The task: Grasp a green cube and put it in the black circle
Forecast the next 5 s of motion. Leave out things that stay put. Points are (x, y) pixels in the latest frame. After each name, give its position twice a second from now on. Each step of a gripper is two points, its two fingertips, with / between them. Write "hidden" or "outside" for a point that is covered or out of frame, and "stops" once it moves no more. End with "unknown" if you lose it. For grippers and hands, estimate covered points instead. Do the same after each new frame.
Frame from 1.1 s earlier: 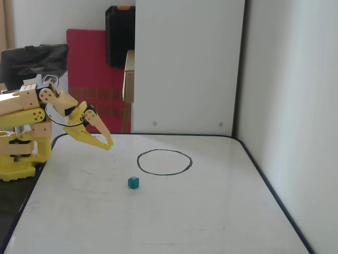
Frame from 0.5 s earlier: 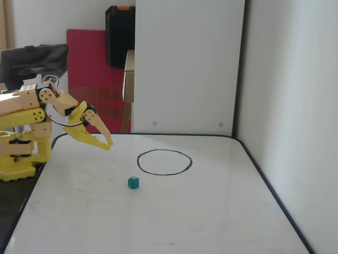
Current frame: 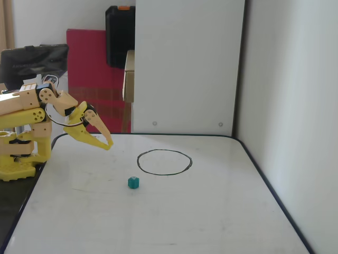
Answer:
gripper: (110, 151)/(110, 151) (110, 151)/(110, 151) (110, 151)/(110, 151) (110, 151)/(110, 151) (109, 151)/(110, 151) (114, 125)/(114, 125) (137, 128)/(143, 124) (131, 161)/(141, 158) (123, 174)/(134, 171) (126, 181)/(137, 178) (129, 185)/(136, 184)

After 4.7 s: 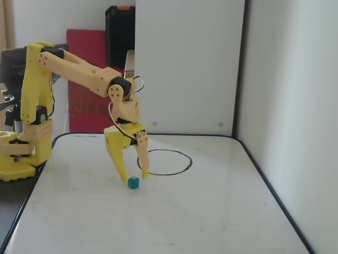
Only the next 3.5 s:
green cube: (134, 183) (135, 172) (138, 156) (147, 138) (155, 142) (159, 148) (160, 152) (162, 155)
gripper: (128, 183)/(139, 180) (128, 186)/(133, 185) (136, 158)/(140, 157) (142, 135)/(146, 134) (153, 144)/(156, 143) (158, 152)/(161, 151) (159, 157)/(163, 156) (159, 158)/(164, 156)

